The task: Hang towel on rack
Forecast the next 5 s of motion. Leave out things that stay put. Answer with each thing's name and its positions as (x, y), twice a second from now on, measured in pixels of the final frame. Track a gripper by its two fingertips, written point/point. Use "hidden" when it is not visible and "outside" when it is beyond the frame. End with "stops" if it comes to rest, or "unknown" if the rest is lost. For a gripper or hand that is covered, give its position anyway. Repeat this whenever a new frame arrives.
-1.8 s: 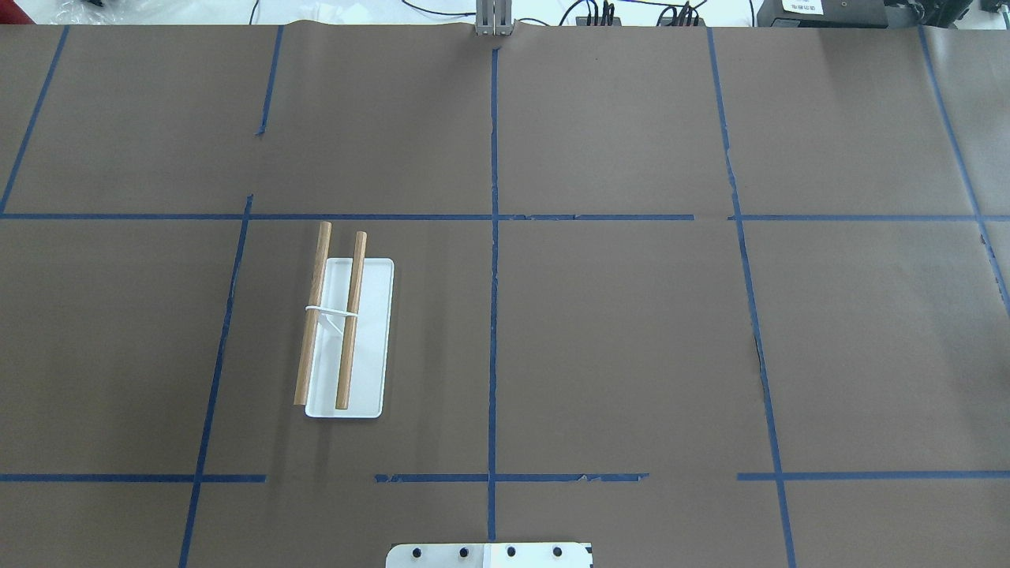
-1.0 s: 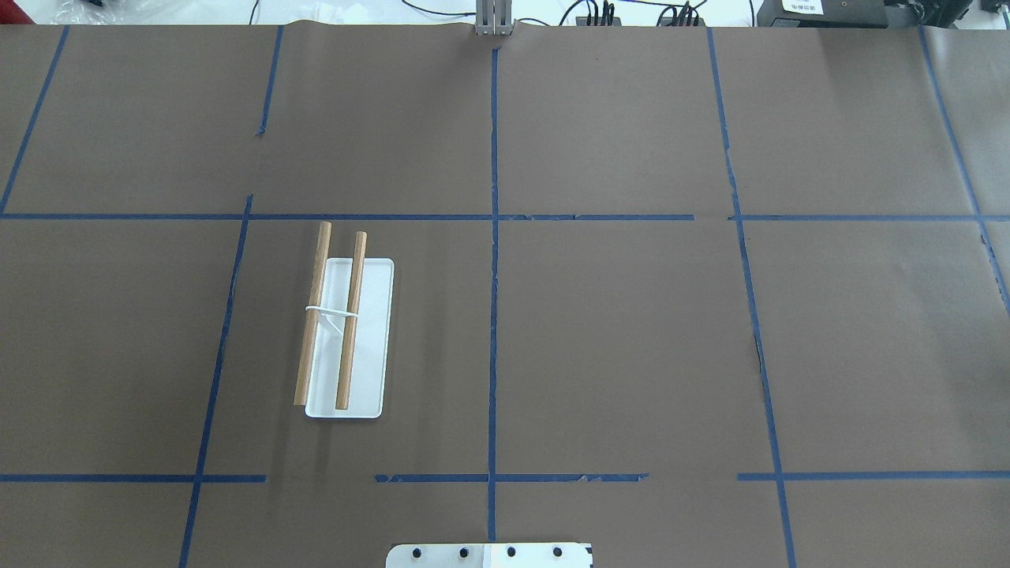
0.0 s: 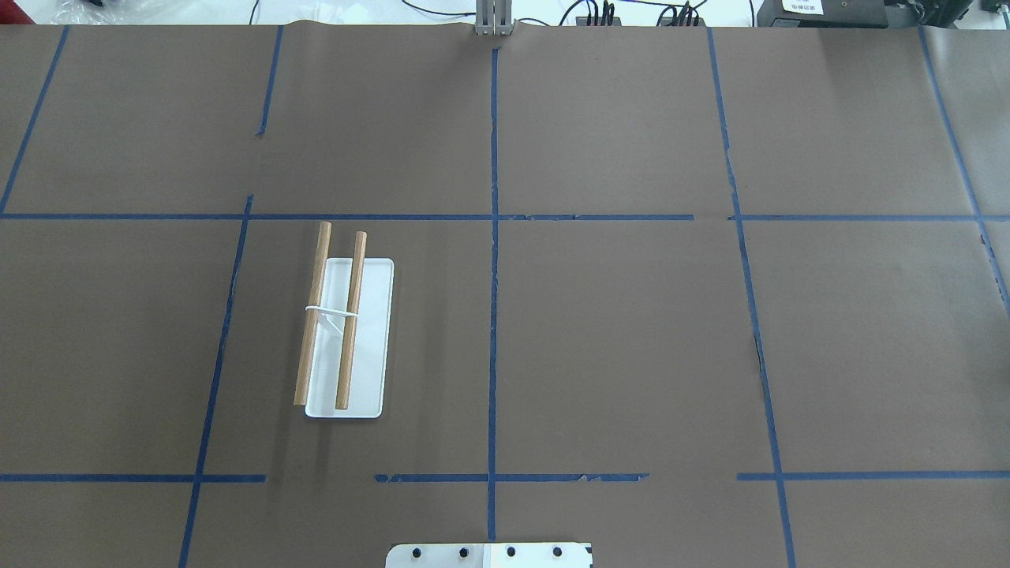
purple towel: hidden hidden hidden hidden hidden hidden hidden (1001, 267) (972, 237) (934, 199) (859, 189)
robot's left gripper: outside outside outside outside outside outside outside outside outside (31, 42)/(88, 45) (220, 90)/(278, 57)
robot's right gripper: outside outside outside outside outside outside outside outside outside (983, 160)/(983, 160) (904, 153)/(904, 153)

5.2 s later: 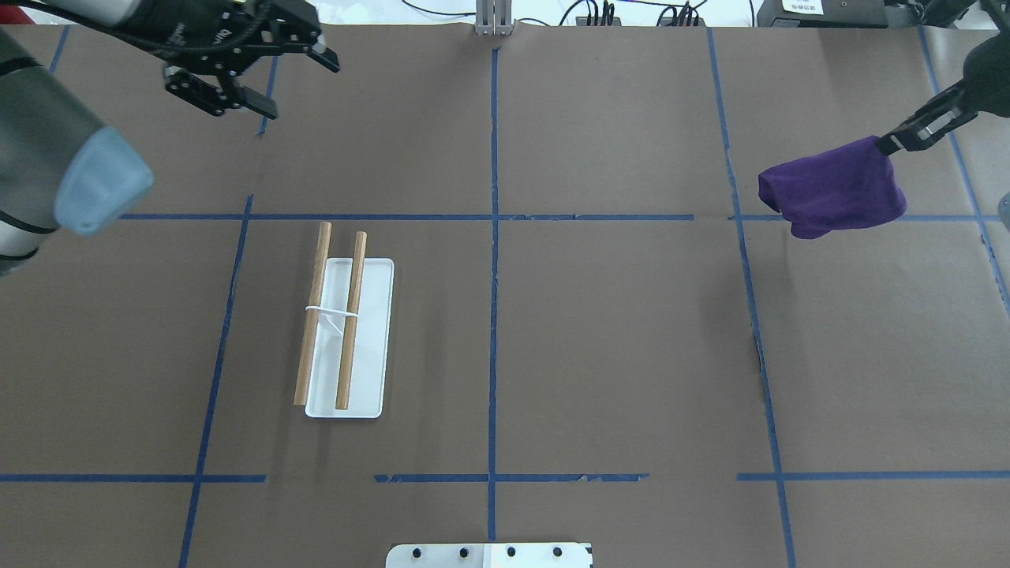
purple towel: (833, 188) (756, 182) (673, 200) (605, 227) (593, 227) (585, 226) (585, 226) (588, 226) (589, 227) (578, 233) (486, 266)
robot's left gripper: (275, 108)/(333, 67) (423, 167)/(475, 108) (475, 206)/(524, 150) (483, 215)/(530, 161) (495, 229)/(541, 174) (506, 243)/(549, 192) (522, 233)/(538, 215) (522, 232)/(537, 214) (528, 222)/(530, 221) (521, 221)/(522, 219) (504, 222)/(505, 221)
robot's right gripper: (878, 147)/(878, 146) (792, 137)/(793, 137) (696, 165)/(696, 164) (627, 190)/(628, 190) (610, 193)/(610, 193) (602, 188)/(602, 187) (604, 186)/(604, 185) (608, 186)/(608, 186) (610, 187)/(610, 187) (610, 199)/(619, 189) (626, 230)/(672, 192)

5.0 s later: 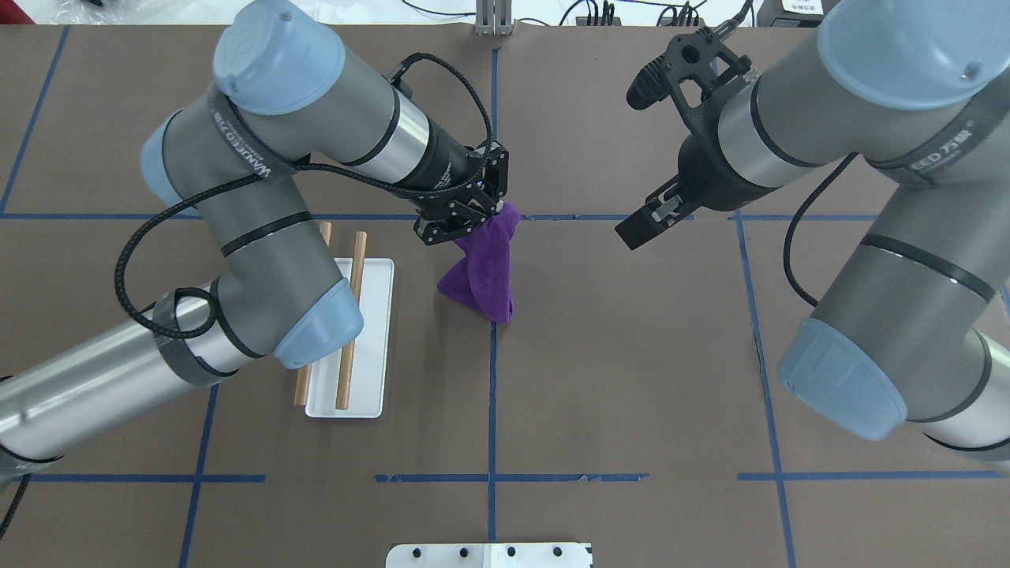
purple towel: (483, 267) (435, 265) (376, 279) (344, 277) (329, 276) (346, 280) stops
robot's left gripper: (502, 223)/(503, 221) (407, 225)/(409, 224) (305, 238)/(307, 237) (233, 262)/(235, 262) (219, 267)/(221, 266) (198, 265)/(229, 260) (97, 229)/(156, 236) outside outside outside outside
robot's right gripper: (627, 230)/(675, 191) (688, 201)/(745, 168) (789, 157)/(839, 121) (869, 150)/(913, 111) (907, 153)/(949, 114) (956, 158)/(1000, 123) outside outside outside stops

